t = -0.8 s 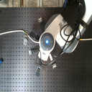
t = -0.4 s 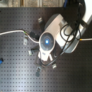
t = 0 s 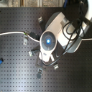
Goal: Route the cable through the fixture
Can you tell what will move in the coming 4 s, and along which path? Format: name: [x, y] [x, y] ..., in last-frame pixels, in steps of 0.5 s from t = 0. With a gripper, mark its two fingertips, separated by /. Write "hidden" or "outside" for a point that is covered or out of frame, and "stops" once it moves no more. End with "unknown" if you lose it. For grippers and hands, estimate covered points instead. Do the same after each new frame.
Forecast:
white cable: [46, 41] [46, 40] [46, 38] [46, 37] [46, 36] [46, 35] [46, 34] [46, 35] [46, 35]
robot's right gripper: [48, 45]/[48, 44] [48, 42]/[48, 41] [47, 40]/[48, 40] [47, 39]/[47, 38] [46, 38]/[47, 37] [45, 36]/[46, 35] [45, 35]/[46, 35] [45, 36]/[46, 36] [46, 36]/[47, 36]

